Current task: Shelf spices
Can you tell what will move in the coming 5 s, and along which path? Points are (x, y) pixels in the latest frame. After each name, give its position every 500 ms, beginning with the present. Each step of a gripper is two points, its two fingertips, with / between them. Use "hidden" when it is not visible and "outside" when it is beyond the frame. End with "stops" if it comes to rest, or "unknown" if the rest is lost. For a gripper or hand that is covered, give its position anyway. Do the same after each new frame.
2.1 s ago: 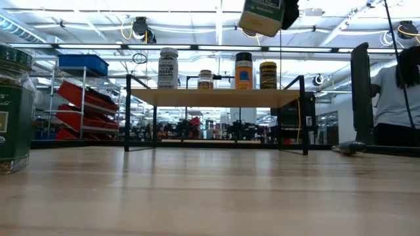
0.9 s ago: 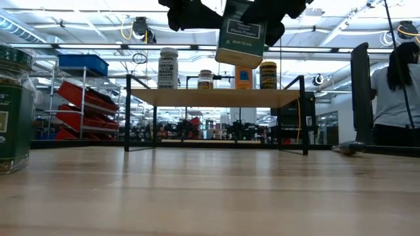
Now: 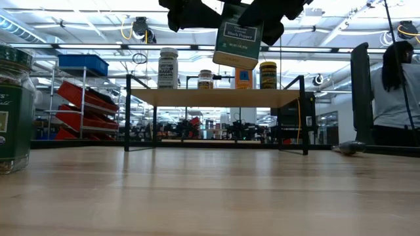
green black pepper tin: (239, 36) (237, 35) (234, 35) (234, 35) (224, 43) (209, 56) (165, 58) (120, 62) (79, 49) (65, 79) (59, 103)
robot's left gripper: (229, 22)/outside (233, 25)/(242, 6) (236, 20)/(243, 7) (237, 18)/(242, 8) (235, 22)/(240, 12) (216, 41)/(220, 30) (174, 38)/(178, 28) (128, 41)/(130, 38) (88, 30)/(88, 23) (71, 60)/(70, 53) (62, 92)/(60, 88)
robot's right gripper: (240, 24)/(236, 35) (237, 21)/(234, 32) (237, 23)/(233, 33) (236, 25)/(233, 34) (244, 20)/(237, 40) outside/(265, 23) outside/(271, 12) outside/(267, 10) stops

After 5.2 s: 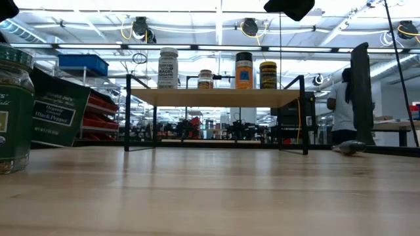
green black pepper tin: (57, 112) (59, 120) (51, 128) stops
robot's left gripper: (62, 92)/(59, 89) (66, 98)/(63, 97) (67, 101)/(63, 100) (71, 68)/(67, 64) outside outside (175, 10)/(183, 6) outside stops
robot's right gripper: outside/(266, 8) outside/(265, 7) outside/(265, 7) outside/(265, 8) outside/(267, 11) outside/(262, 20) (245, 21)/(247, 28) (243, 28)/(245, 38) (239, 46)/(242, 54) (239, 53)/(241, 62) (238, 59)/(240, 66)

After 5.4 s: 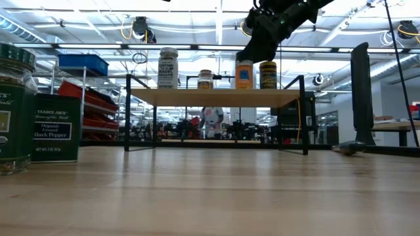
orange turmeric bottle: (244, 73) (240, 54) (219, 7) (169, 45) (137, 97) (124, 111) (124, 112) (128, 116) (131, 119) stops
robot's right gripper: (239, 60)/(240, 65) (234, 35)/(234, 44) outside (165, 13)/(163, 31) (131, 71)/(133, 80) (120, 79)/(122, 84) (121, 81)/(123, 85) (126, 89)/(127, 92) (125, 87)/(127, 91) (136, 71)/(136, 79) (191, 26)/(192, 34)

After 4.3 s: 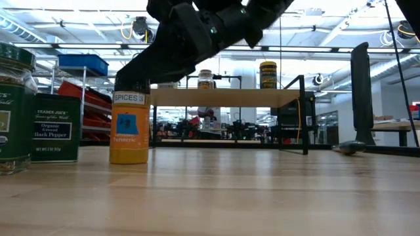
small glass saffron jar: (205, 82) (205, 82) (205, 82) (205, 82) (205, 82) (205, 82) (205, 82) (205, 82) (206, 80) (206, 79) (209, 63)
robot's right gripper: (122, 76)/(124, 82) (164, 31)/(164, 42) (206, 42)/(209, 48) (202, 64)/(206, 71) (201, 66)/(206, 72) (204, 64)/(210, 68) (201, 74)/(206, 79) (202, 76)/(206, 80) (203, 77)/(206, 80) (203, 76)/(205, 79) (209, 53)/(210, 59)

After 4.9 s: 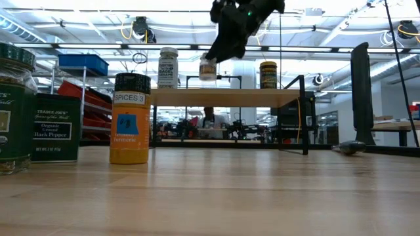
small glass saffron jar: (208, 67) (209, 51) (194, 55) (158, 74) (121, 92) (83, 124) (94, 133) (99, 136) (102, 138) (104, 140) (104, 140)
robot's left gripper: outside outside outside outside outside outside outside outside outside outside (170, 15)/(175, 9)
robot's right gripper: (207, 59)/(209, 63) (211, 34)/(210, 44) (199, 41)/(197, 55) (191, 49)/(189, 64) (127, 73)/(132, 85) (90, 104)/(100, 110) (98, 116)/(108, 119) (97, 116)/(110, 119) (117, 49)/(125, 65) outside/(195, 3) (274, 46)/(262, 53)

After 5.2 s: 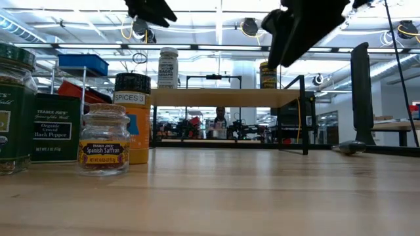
white bagel seasoning jar: (168, 69) (168, 69) (168, 69) (168, 69) (167, 69) (174, 50) (196, 34) (226, 27) (250, 22) stops
robot's left gripper: (169, 26)/(176, 21) (168, 41)/(171, 31) (172, 58)/(175, 52) (175, 63)/(177, 59) (175, 62)/(177, 59) (180, 42)/(181, 36) outside (241, 2)/outside (253, 10)/outside stops
robot's right gripper: (283, 66)/(270, 70) (268, 82)/(260, 83) (265, 77)/(256, 80) (265, 77)/(256, 80) (265, 77)/(256, 80) outside/(273, 10) outside outside outside/(270, 13) (247, 15)/(252, 27) (243, 13)/(247, 23)

